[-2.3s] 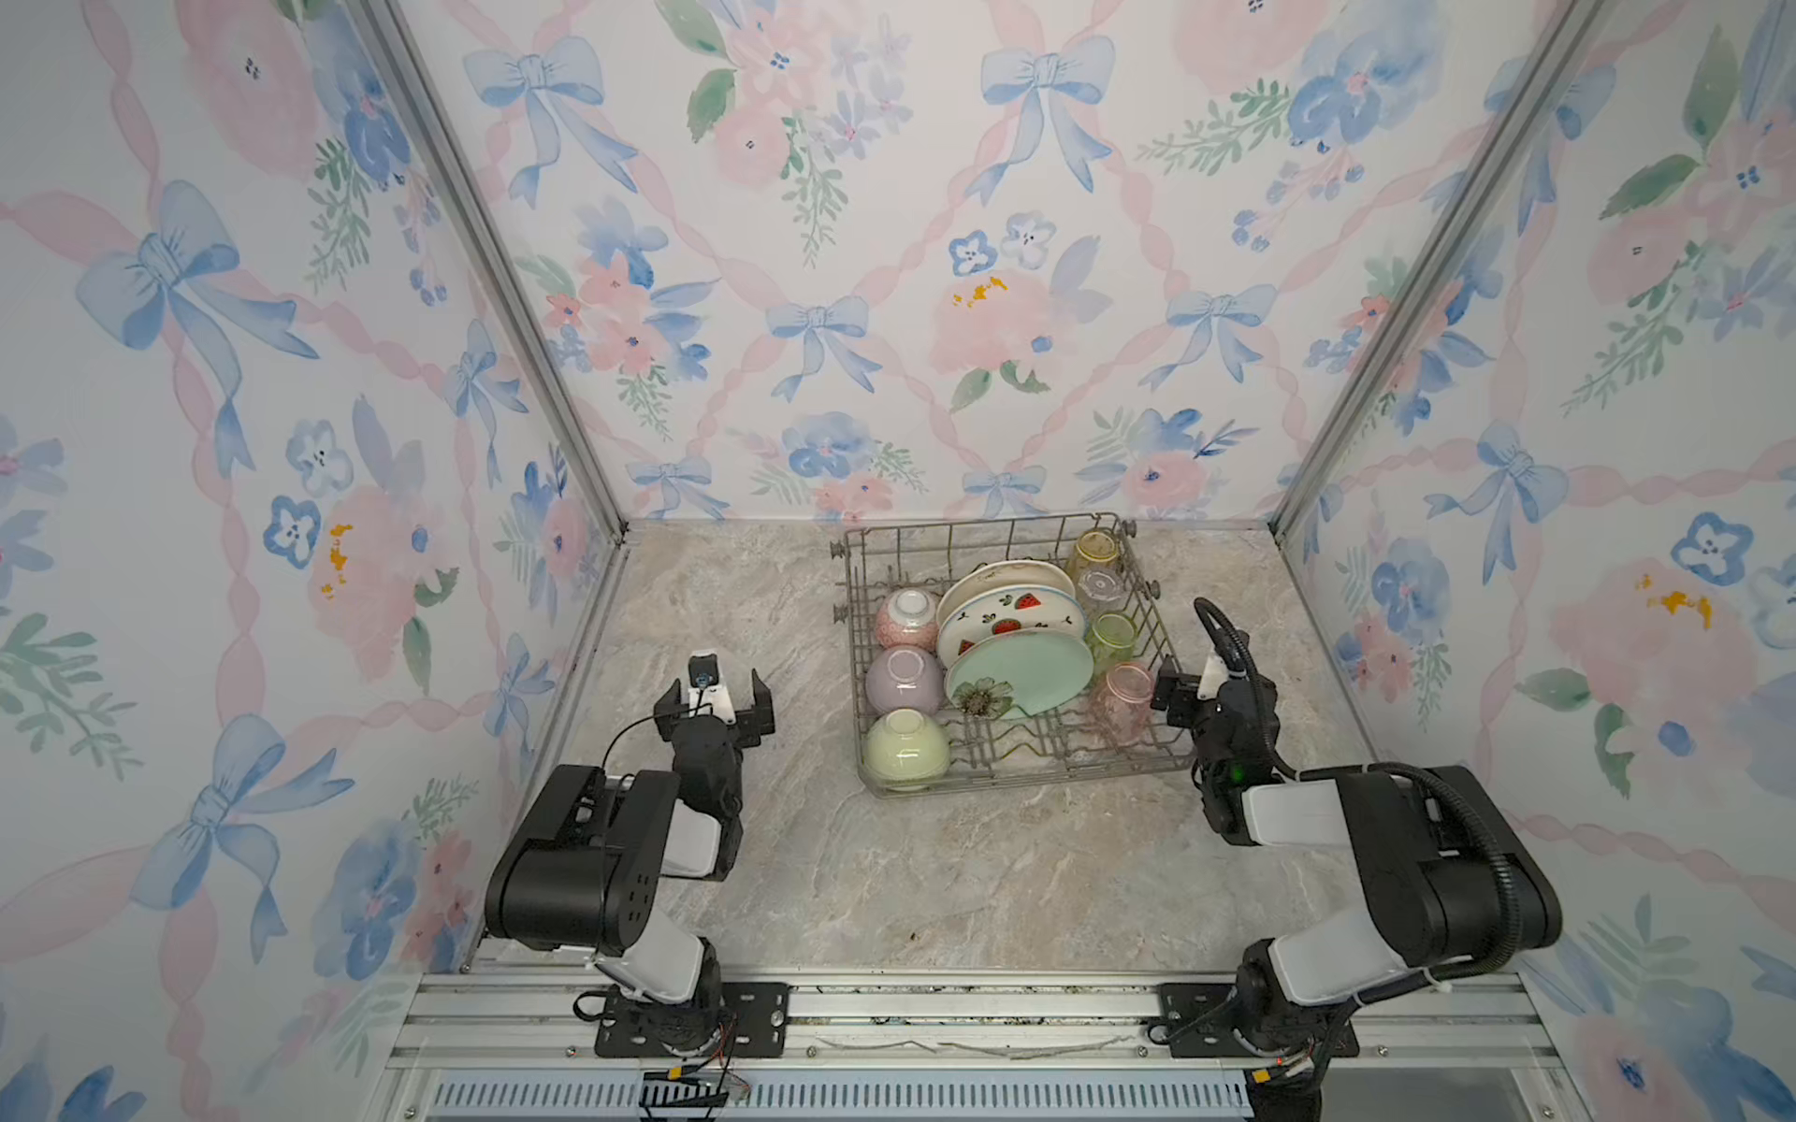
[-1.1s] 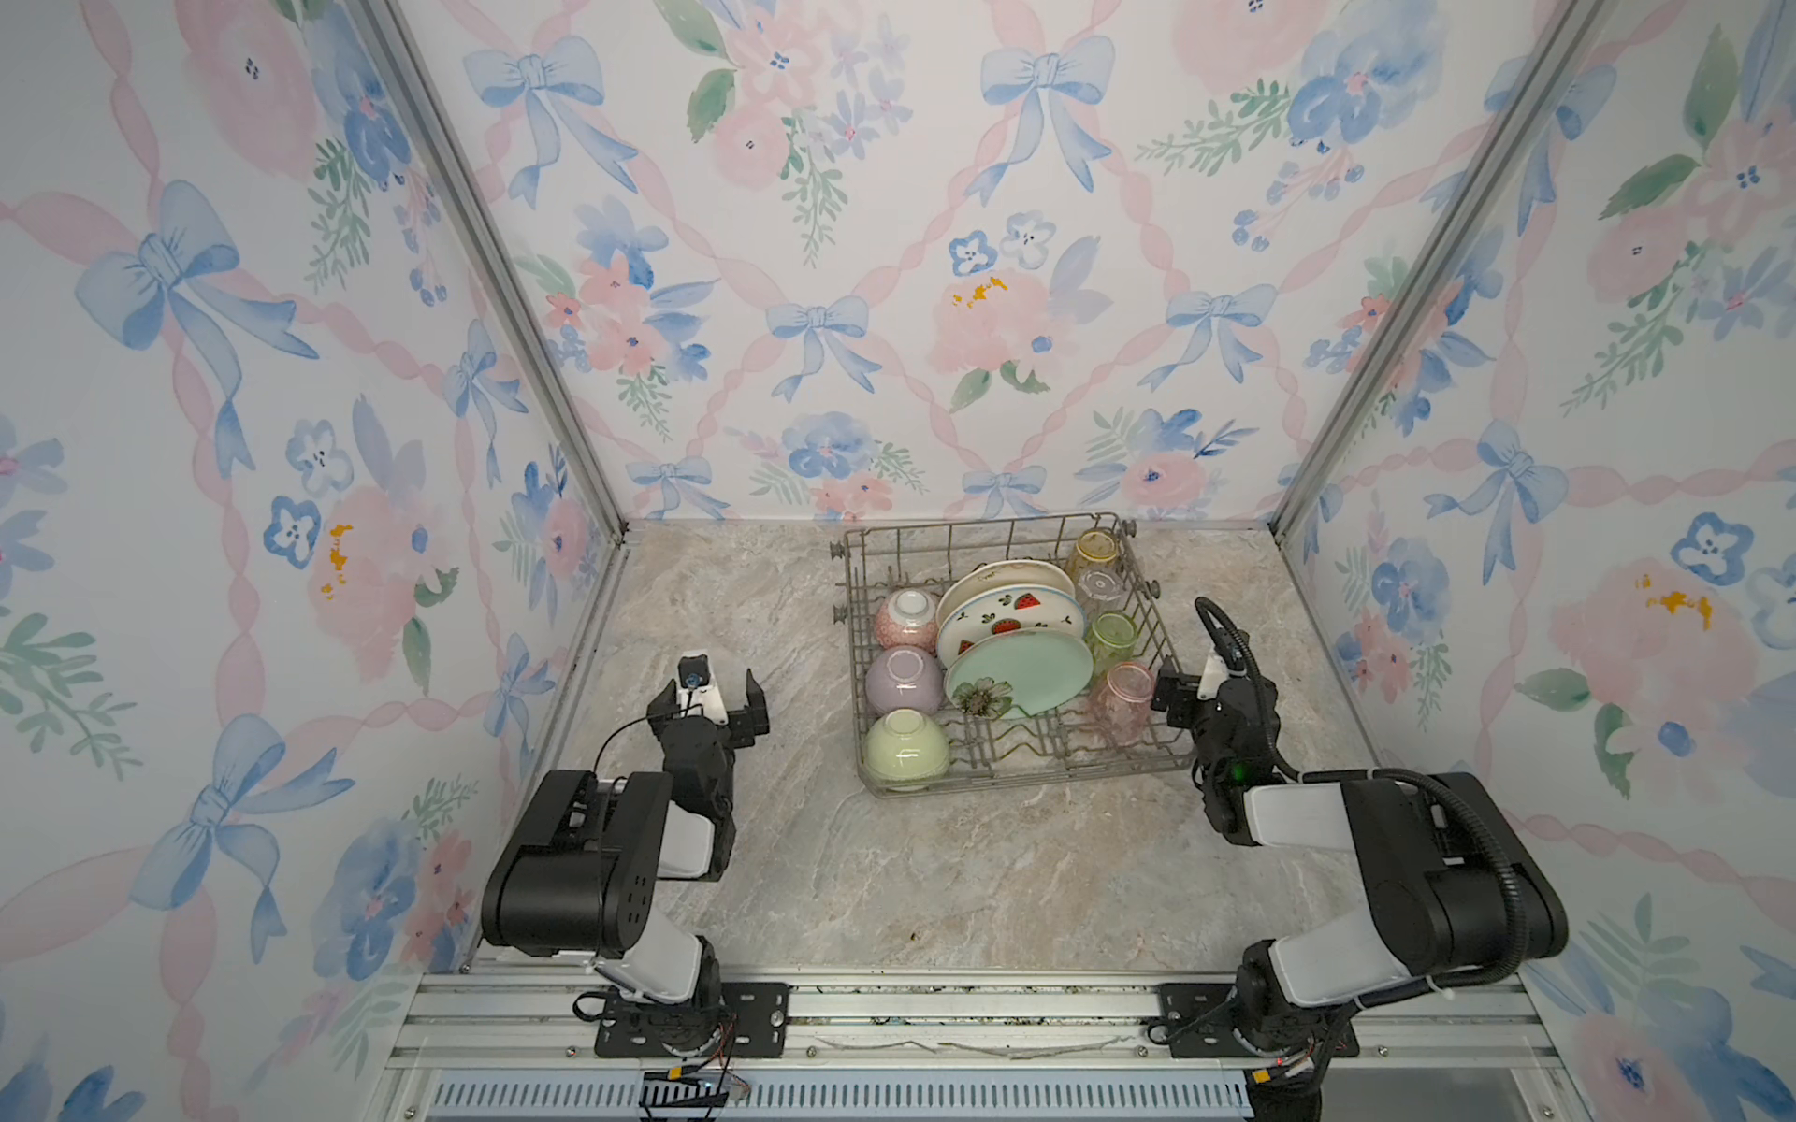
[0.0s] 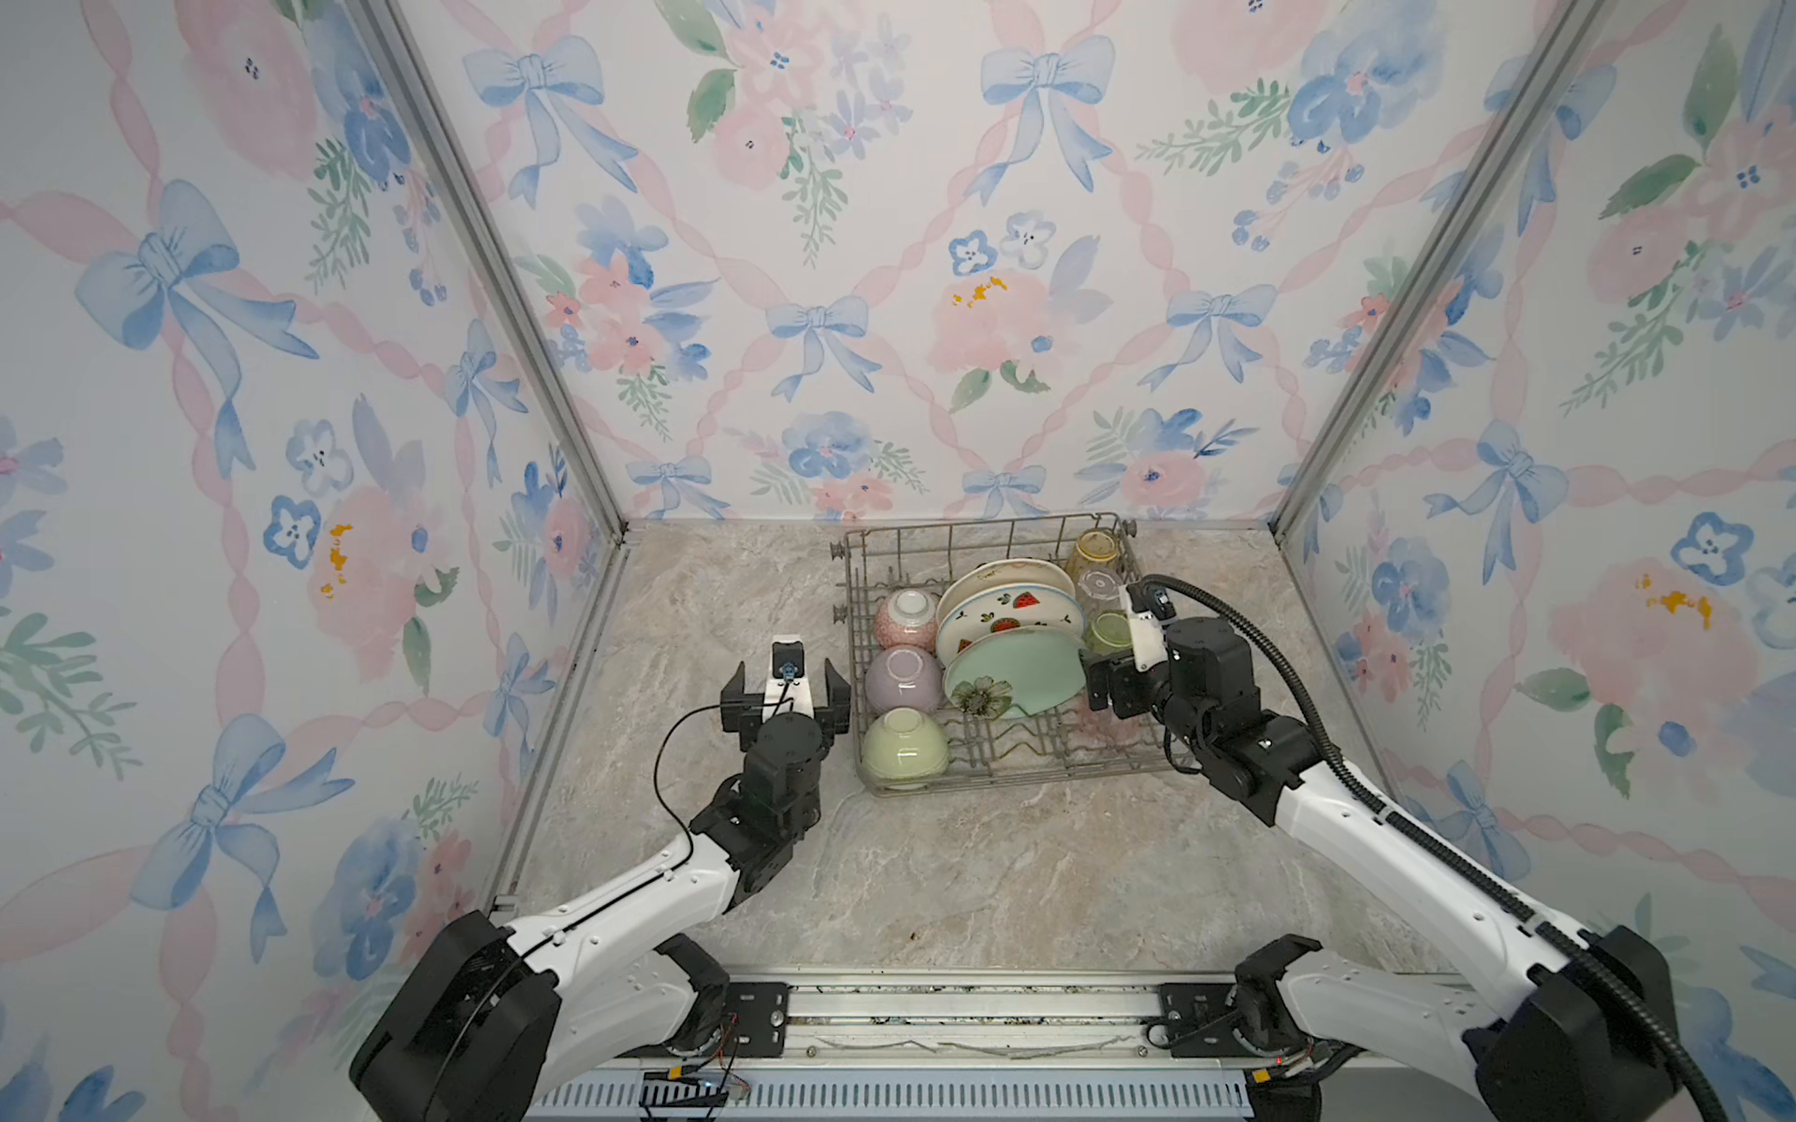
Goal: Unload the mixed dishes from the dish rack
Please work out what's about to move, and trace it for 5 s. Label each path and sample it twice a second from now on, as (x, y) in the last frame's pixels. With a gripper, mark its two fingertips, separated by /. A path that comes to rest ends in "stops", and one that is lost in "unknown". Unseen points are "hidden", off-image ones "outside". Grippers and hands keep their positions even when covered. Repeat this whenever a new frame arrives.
mint green flower plate: (1019, 673) (1017, 673) (1016, 673) (1016, 673) (1016, 673) (1007, 672) (998, 669) (996, 668) (996, 668) (999, 650) (993, 633)
light green bowl: (904, 749) (904, 749) (904, 749) (904, 749) (904, 749) (887, 728) (869, 705) stops
lavender bowl: (904, 682) (904, 682) (904, 682) (904, 682) (904, 682) (901, 666) (898, 650) stops
pink patterned bowl: (906, 620) (906, 620) (906, 620) (906, 620) (906, 620) (918, 609) (930, 596) stops
pink glass cup: (1120, 701) (1118, 703) (1117, 704) (1117, 704) (1115, 704) (1106, 718) (1096, 733) stops
green glass cup: (1108, 642) hidden hidden hidden hidden hidden (1107, 675) stops
robot's left gripper: (748, 664)/(826, 663) (798, 699)/(876, 708) (803, 717)/(882, 727) (801, 720)/(880, 731) (803, 715)/(881, 728) (810, 710)/(887, 725) (813, 708)/(890, 724) (817, 704)/(895, 720) stops
robot's right gripper: (1081, 654)/(1153, 633) (1045, 655)/(1112, 629) (1018, 640)/(1074, 613) (1021, 654)/(1068, 628) (1039, 645)/(1070, 626) (1044, 647)/(1056, 636) (1037, 652)/(1044, 646) (1036, 651)/(1041, 646) (1040, 651)/(1044, 647) (1044, 640)/(1047, 637) (1046, 628)/(1049, 625)

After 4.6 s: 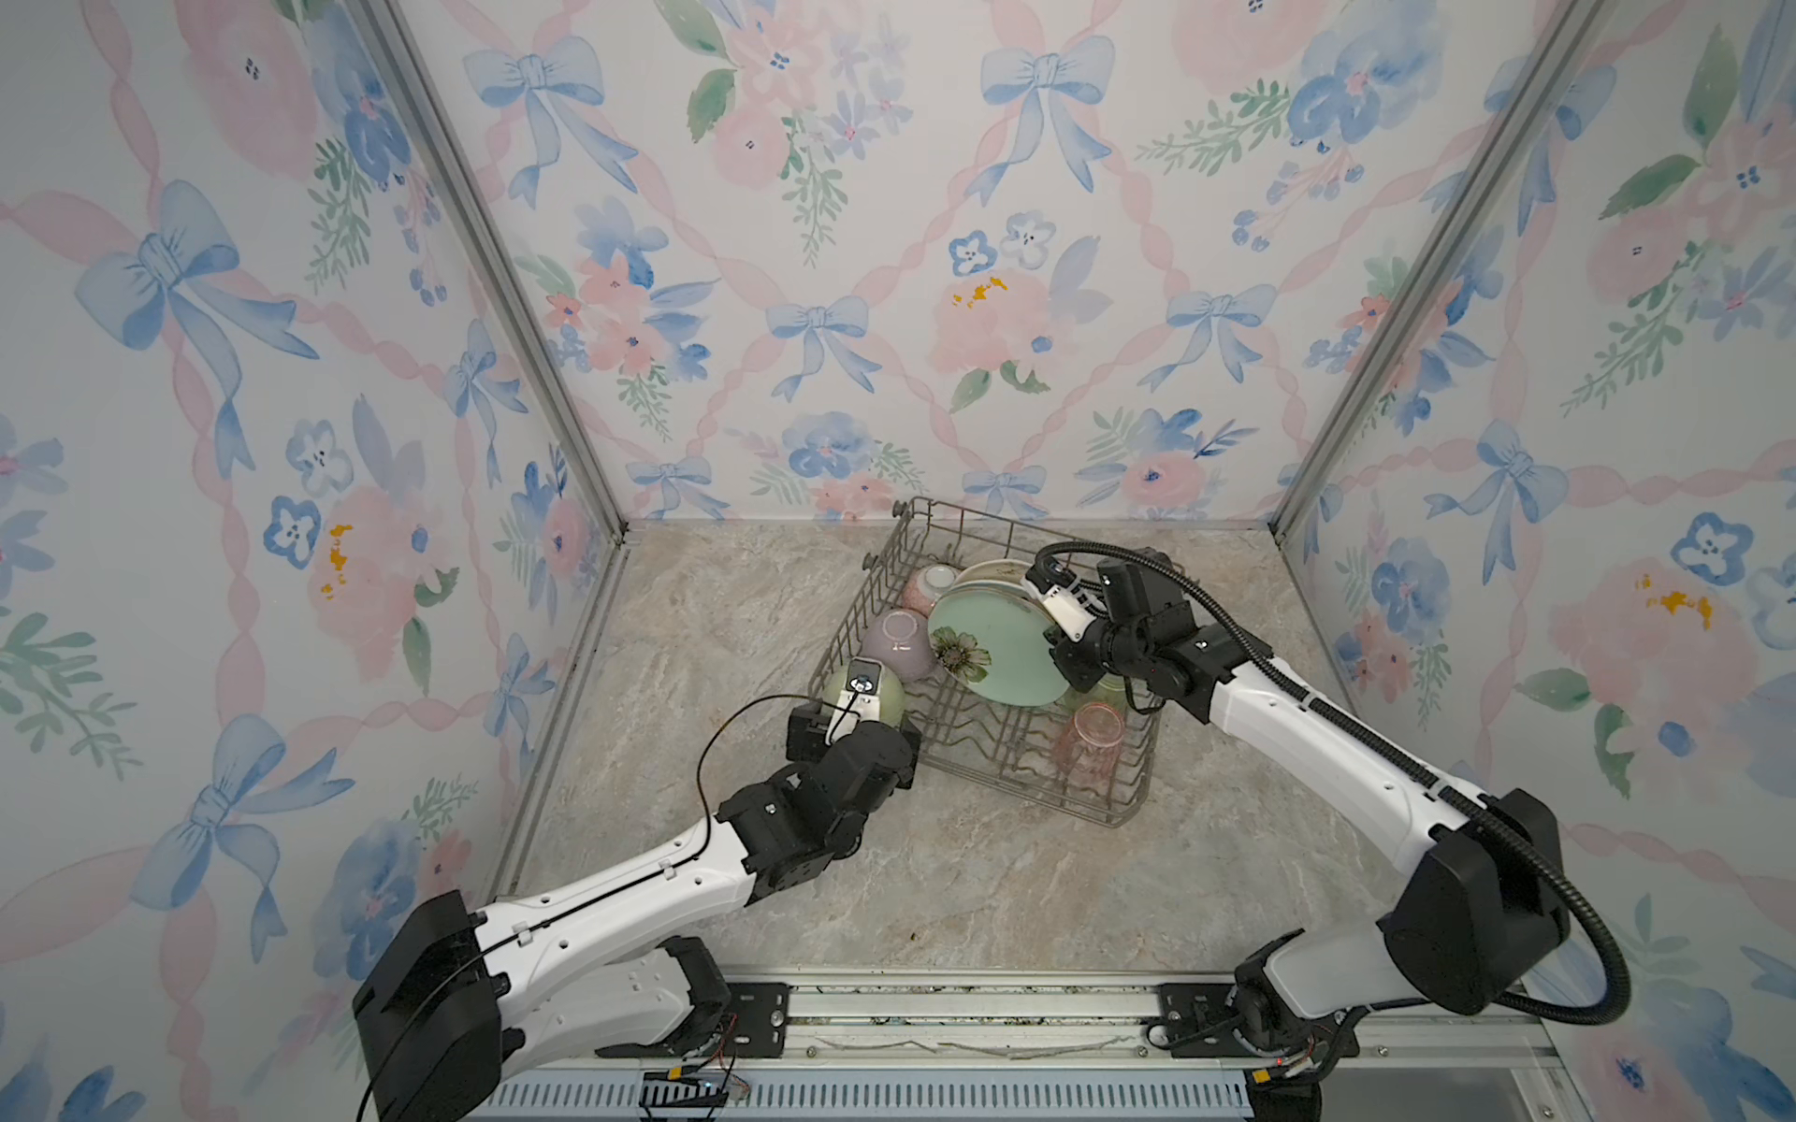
mint green flower plate: (999, 645) (991, 630) (986, 618) (993, 606) (993, 584) (979, 573) (965, 569) (955, 570) (944, 580) (881, 563) (776, 580)
robot's left gripper: (825, 704)/(902, 719) (830, 704)/(907, 720) (869, 674)/(947, 689) (878, 643)/(941, 645) (886, 618)/(935, 612) (891, 614)/(924, 607) (904, 603)/(917, 599) (898, 596)/(899, 595) (894, 603)/(895, 603) (837, 591)/(839, 590) (720, 592)/(721, 591)
robot's right gripper: (1046, 635)/(1049, 631) (1045, 622)/(1049, 620) (1039, 621)/(1043, 619) (1049, 620)/(1053, 619) (1049, 604)/(1053, 604) (1031, 601)/(1034, 602) (1022, 602)/(1025, 604) (1011, 597)/(1013, 598) (992, 596)/(1019, 607) (1030, 597)/(1074, 604) (1078, 655)/(1133, 657)

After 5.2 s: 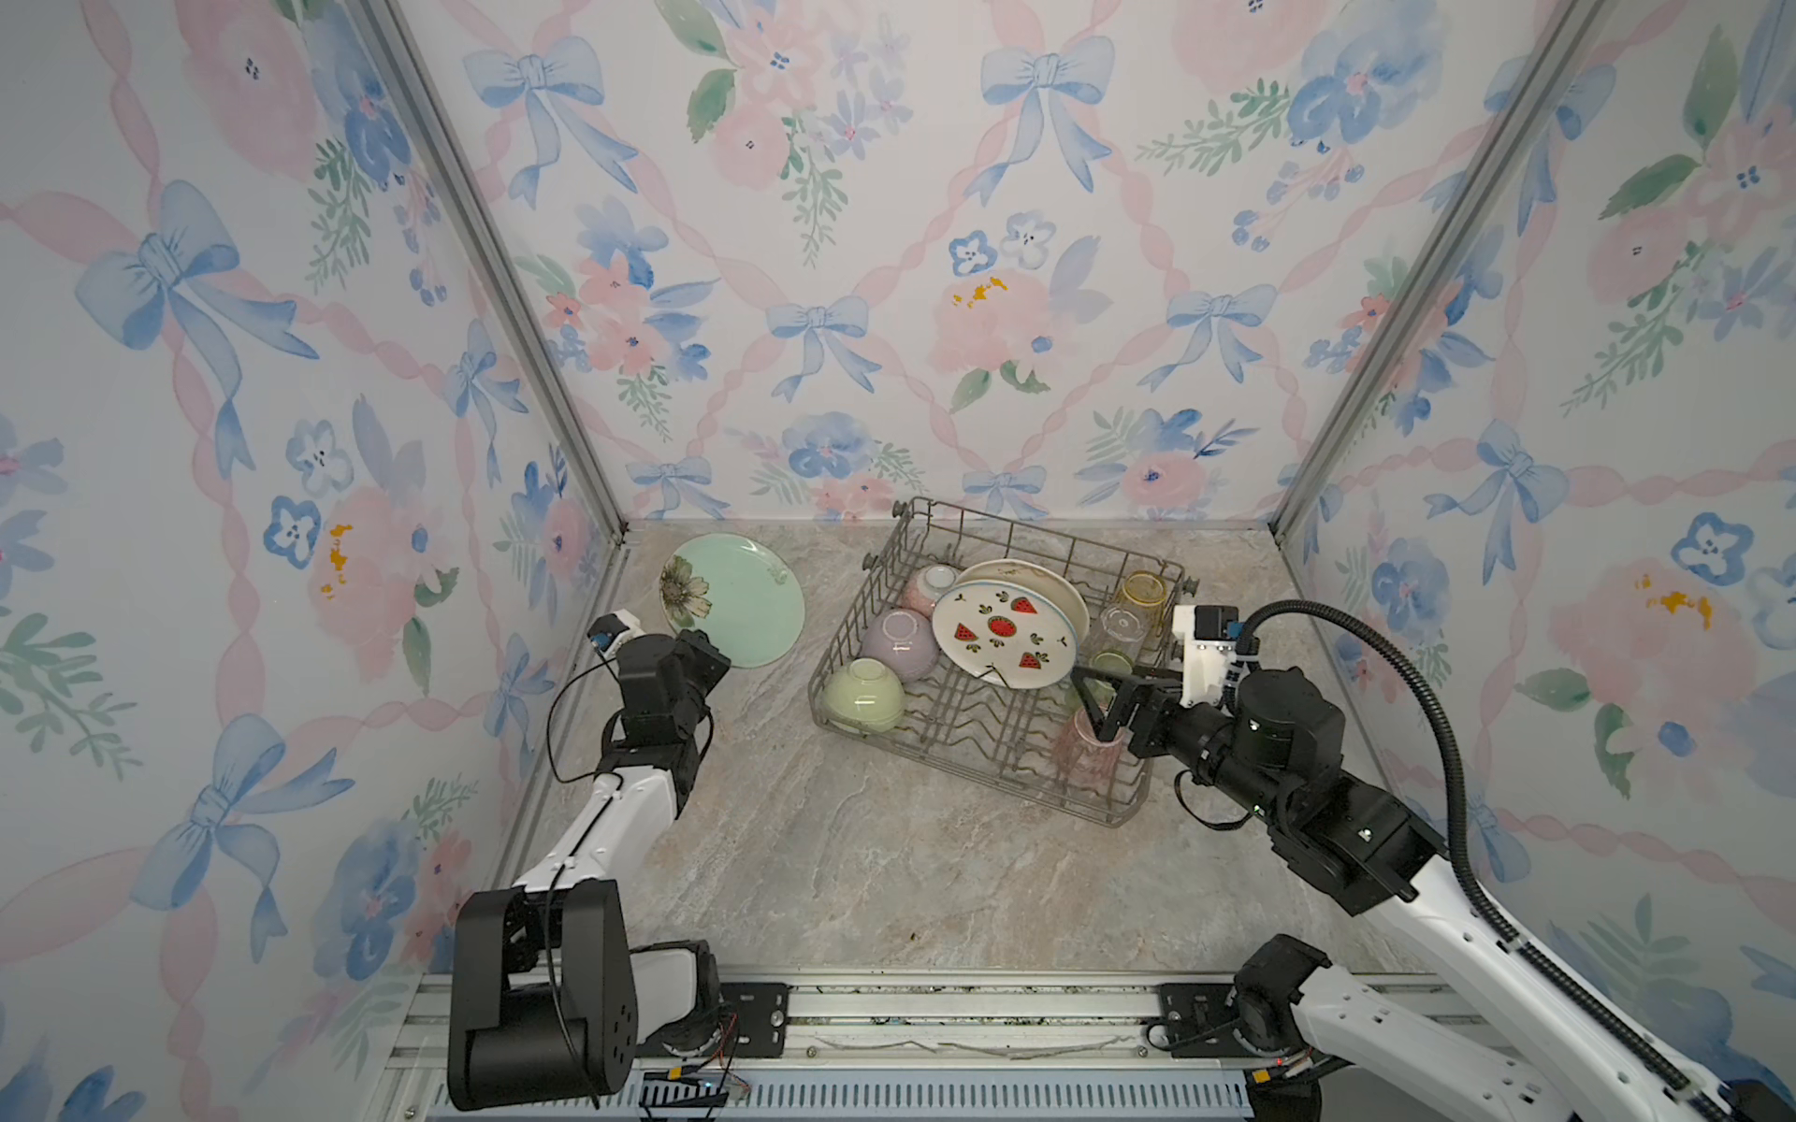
mint green flower plate: (732, 600) (732, 641) (732, 682) (732, 697) stops
robot's left gripper: (701, 638)/(702, 636) (696, 696)/(697, 694) (701, 727)/(703, 725) (694, 745)/(702, 732) (672, 770)/(709, 716) (700, 759)/(749, 716) (724, 750)/(779, 721) (774, 738)/(831, 719) stops
robot's right gripper: (1074, 672)/(1131, 670) (1068, 685)/(1130, 685) (1069, 697)/(1132, 698) (1067, 700)/(1132, 701) (1069, 703)/(1140, 699) (1056, 654)/(1112, 643) (1046, 628)/(1085, 618) (1045, 633)/(1073, 623) (1044, 629)/(1061, 621) stops

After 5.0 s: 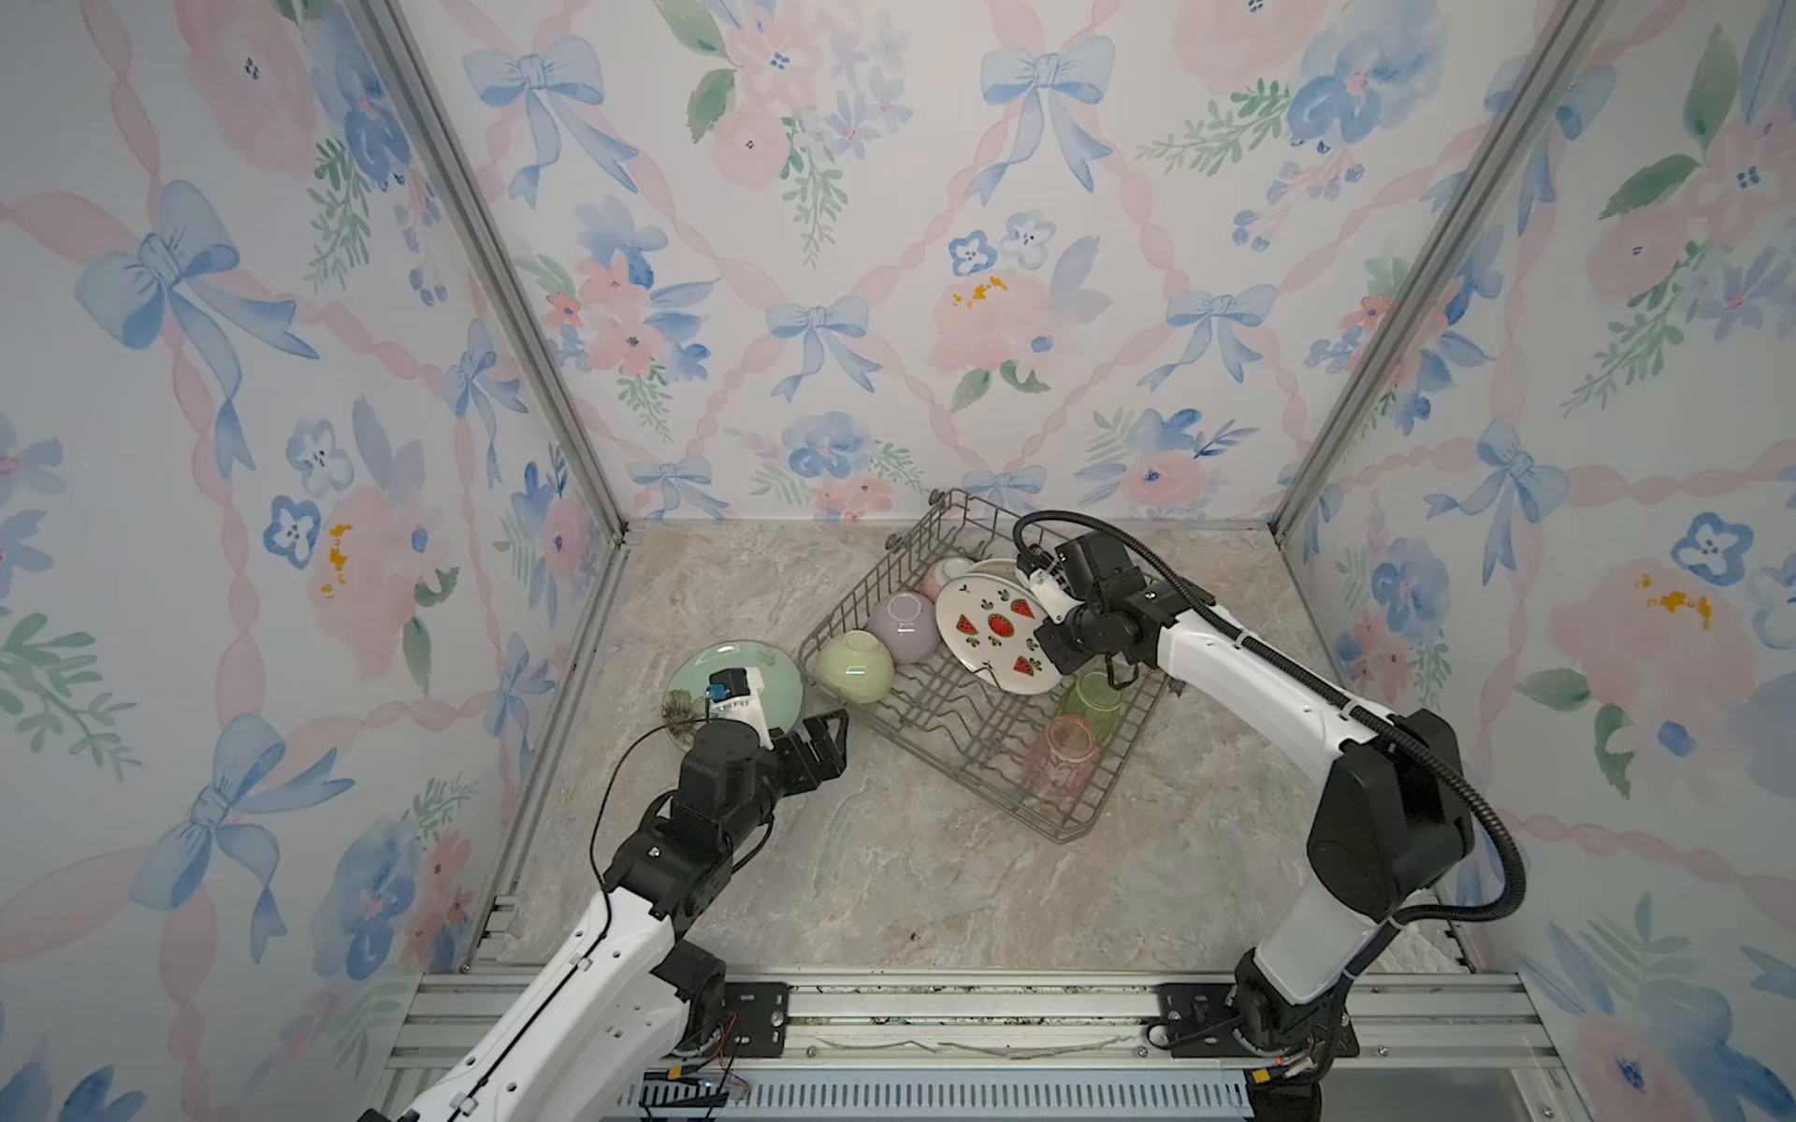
white watermelon plate: (1002, 634) (1009, 608) (1003, 603) (976, 599) (943, 595) (920, 597) (918, 598) (920, 598) (930, 586) (938, 588) (931, 604)
robot's left gripper: (784, 733)/(844, 716) (787, 736)/(846, 718) (799, 739)/(856, 720) (829, 705)/(875, 685) (861, 697)/(896, 679) (880, 673)/(905, 658) (886, 664)/(904, 654) (885, 663)/(898, 655) (889, 647)/(891, 645) stops
robot's right gripper: (1052, 635)/(1057, 631) (1061, 612)/(1066, 608) (1060, 623)/(1066, 622) (1026, 652)/(1032, 652) (991, 639)/(996, 640) (967, 642)/(972, 643) (963, 646)/(967, 647) (962, 652)/(966, 653) (968, 643)/(972, 645) (970, 645)/(975, 647) (964, 665)/(981, 669)

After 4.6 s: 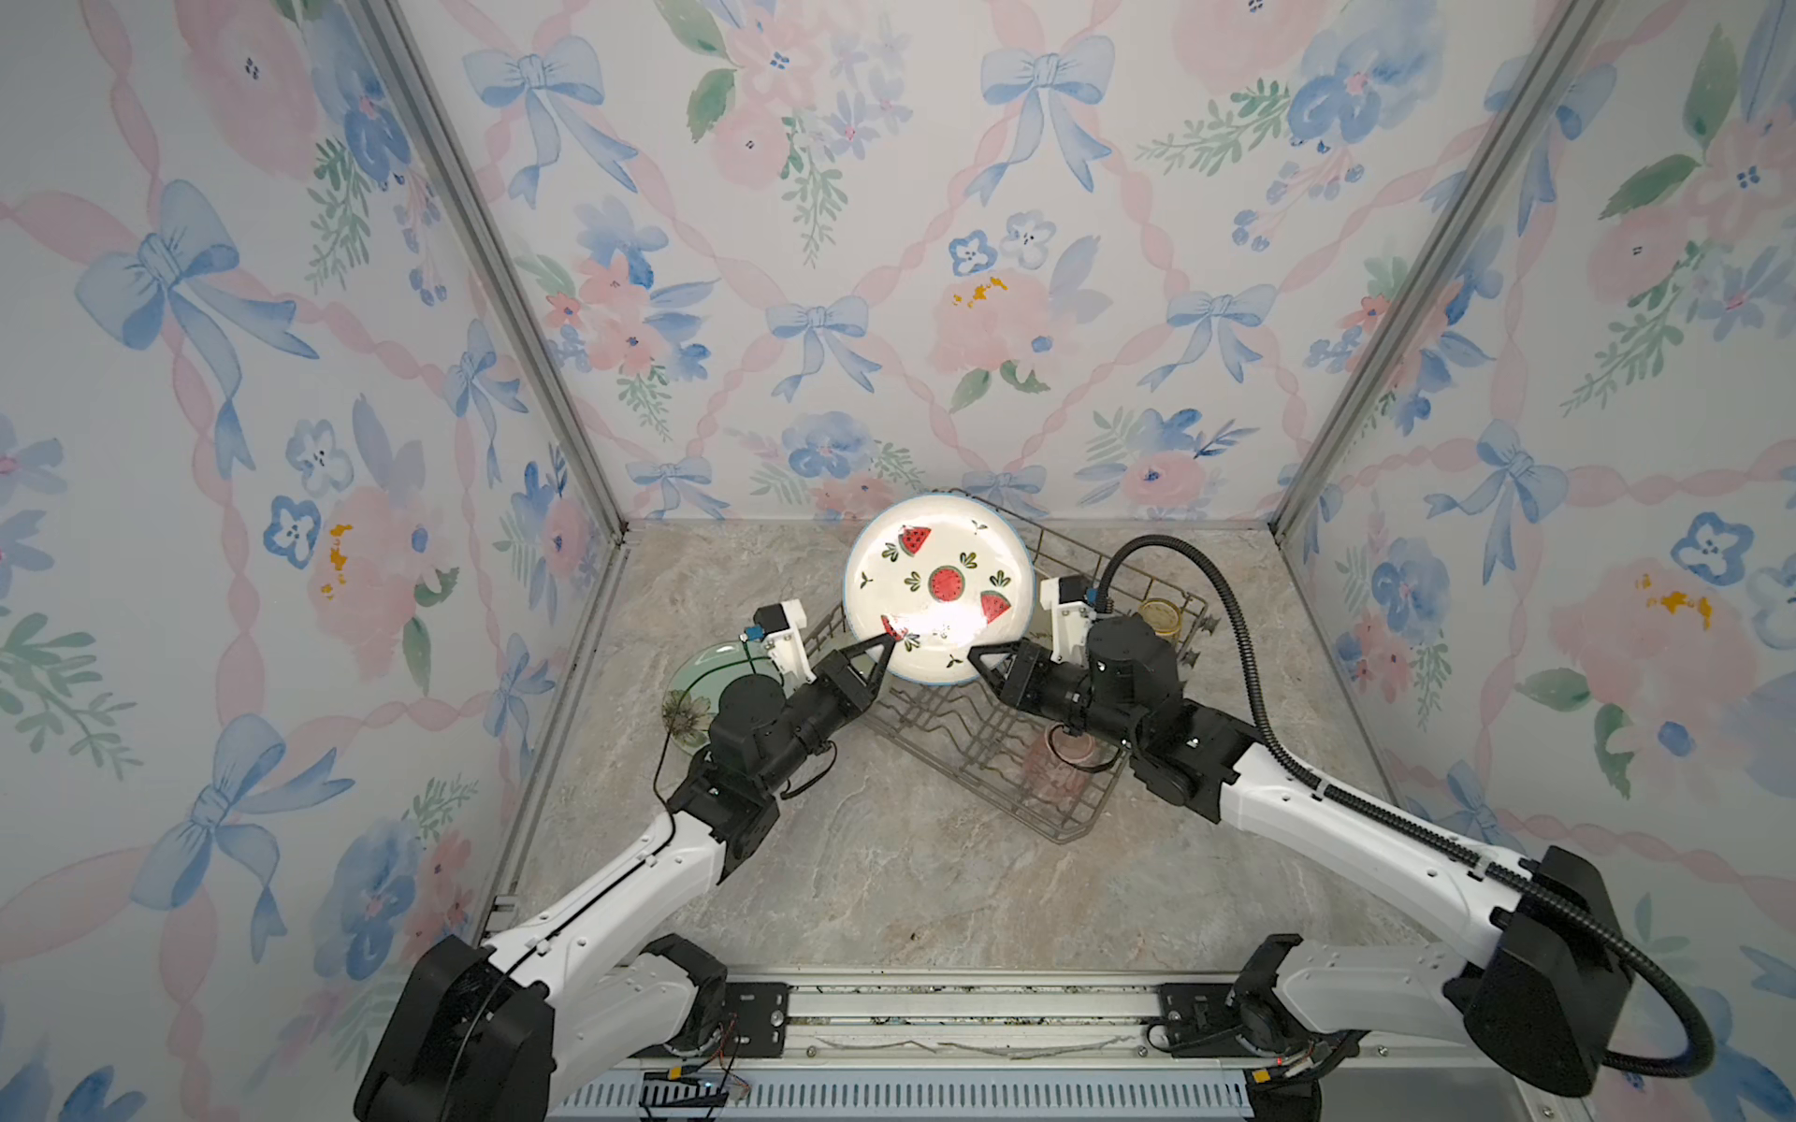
white watermelon plate: (940, 589) (928, 607) (916, 626) (870, 622) (743, 605) (689, 650) (697, 672) (715, 685) (730, 695) stops
robot's left gripper: (890, 645)/(892, 643) (888, 648)/(890, 646) (873, 660)/(876, 659) (824, 665)/(827, 664) (707, 650)/(710, 647) (658, 711)/(661, 708) (677, 738)/(679, 735) (697, 747)/(700, 744) (696, 745)/(698, 742) (694, 741)/(697, 736) (670, 763)/(706, 712)
robot's right gripper: (968, 652)/(979, 656) (962, 666)/(982, 670) (957, 663)/(1003, 669) (975, 656)/(1030, 657) (990, 666)/(1049, 665) (995, 669)/(1054, 666) (998, 677)/(1058, 675) stops

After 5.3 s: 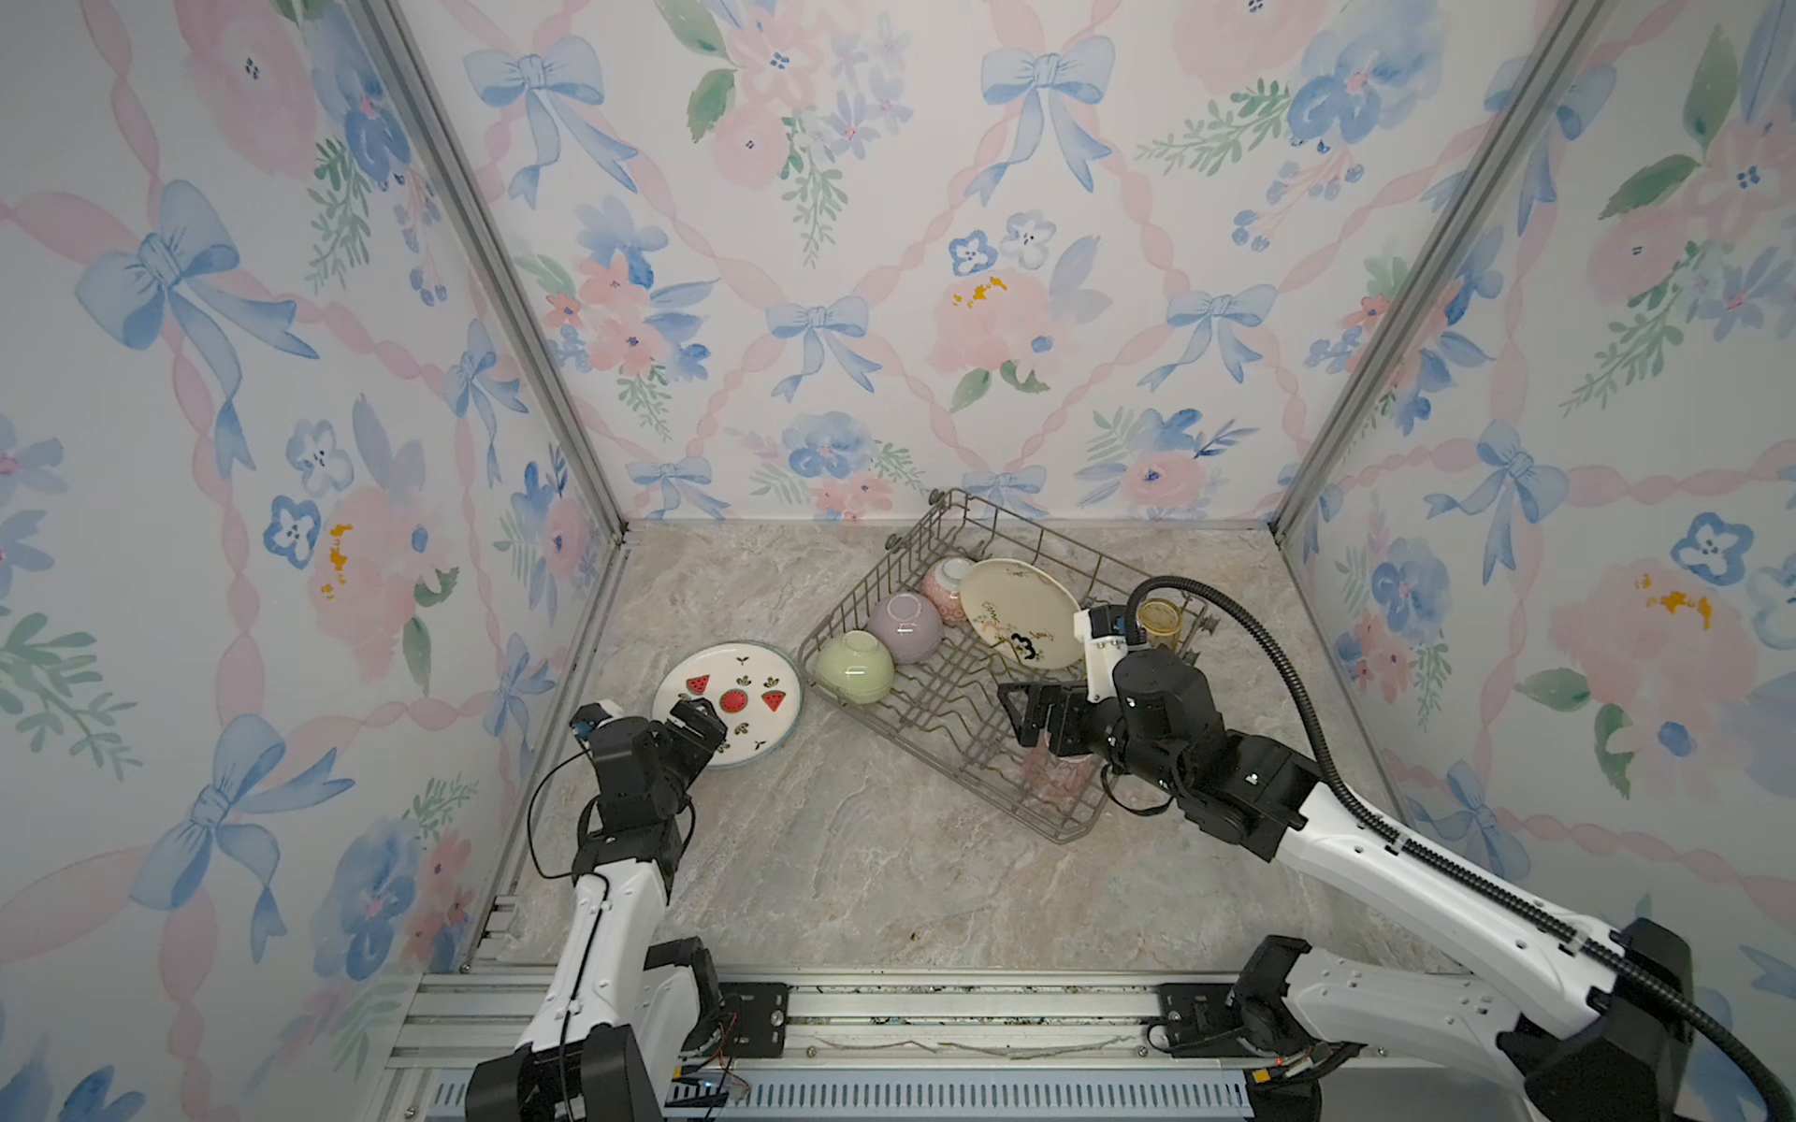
cream plate: (1024, 614) (1024, 614) (1024, 614) (1023, 614) (1021, 614) (1021, 611) (1024, 611) (1027, 614) (1027, 614) (1033, 586) (1030, 561)
amber glass cup: (1153, 626) hidden hidden hidden hidden hidden (1162, 665) stops
robot's left gripper: (667, 757)/(706, 704) (672, 743)/(716, 696) (717, 715)/(768, 681) (733, 707)/(784, 679) (735, 709)/(785, 680) (736, 709)/(785, 680) (737, 711)/(786, 680) (745, 712)/(793, 682) (752, 714)/(800, 685) stops
robot's right gripper: (999, 690)/(1062, 687) (1062, 639)/(1134, 641) (1042, 612)/(1099, 605) (1027, 602)/(1069, 591) (1036, 599)/(1060, 590) (1052, 598)/(1062, 594) (1062, 599)/(1066, 596) (1069, 605)/(1072, 603) (1068, 604)/(1072, 602) (1077, 580)/(1080, 578) (1075, 558)/(1079, 557)

